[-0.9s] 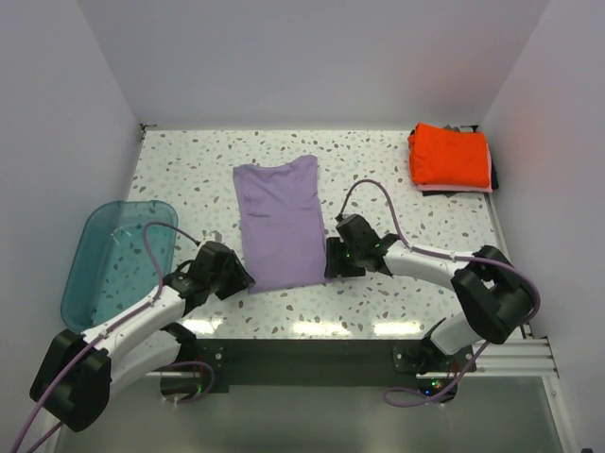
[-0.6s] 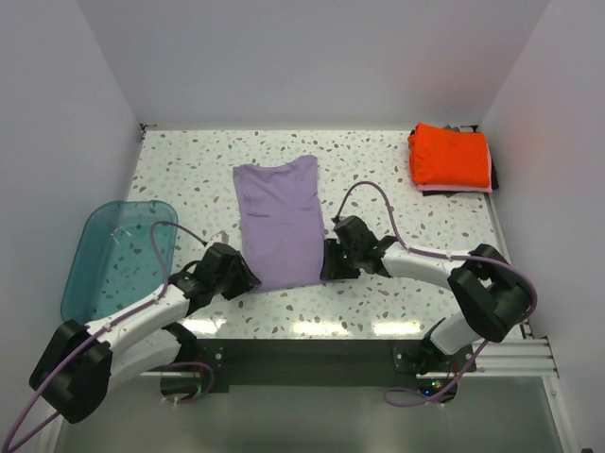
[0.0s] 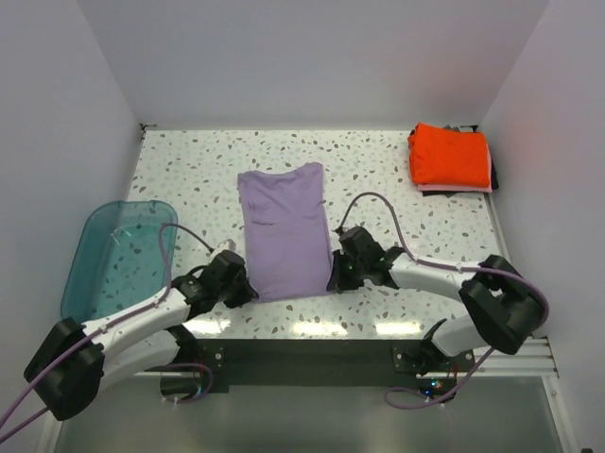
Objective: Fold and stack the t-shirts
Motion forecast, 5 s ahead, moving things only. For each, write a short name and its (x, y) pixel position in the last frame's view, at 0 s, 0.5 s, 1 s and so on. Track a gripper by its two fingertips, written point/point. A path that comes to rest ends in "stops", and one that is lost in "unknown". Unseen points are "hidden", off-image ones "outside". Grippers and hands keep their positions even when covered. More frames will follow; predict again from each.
purple t-shirt: (285, 233) (297, 242) (294, 220) (296, 203) (295, 203) (294, 203) (312, 195) (371, 164) (398, 148) (418, 135) (439, 142)
robot's left gripper: (256, 296)/(256, 296) (262, 287)/(262, 287) (260, 212)/(260, 212) (255, 172)/(270, 164) (246, 168)/(253, 164) (257, 206)/(263, 203) (245, 191)/(253, 188) (244, 209)/(252, 208) (246, 213)/(253, 213) (248, 216)/(255, 215) (250, 222)/(259, 222)
robot's right gripper: (329, 289)/(329, 289) (337, 286)/(337, 286) (326, 204)/(326, 204) (323, 169)/(341, 172) (325, 185)/(348, 189) (316, 197)/(330, 198) (339, 190)/(339, 190) (390, 125)/(390, 125) (406, 122)/(406, 122) (440, 109)/(440, 109) (473, 124)/(499, 128)

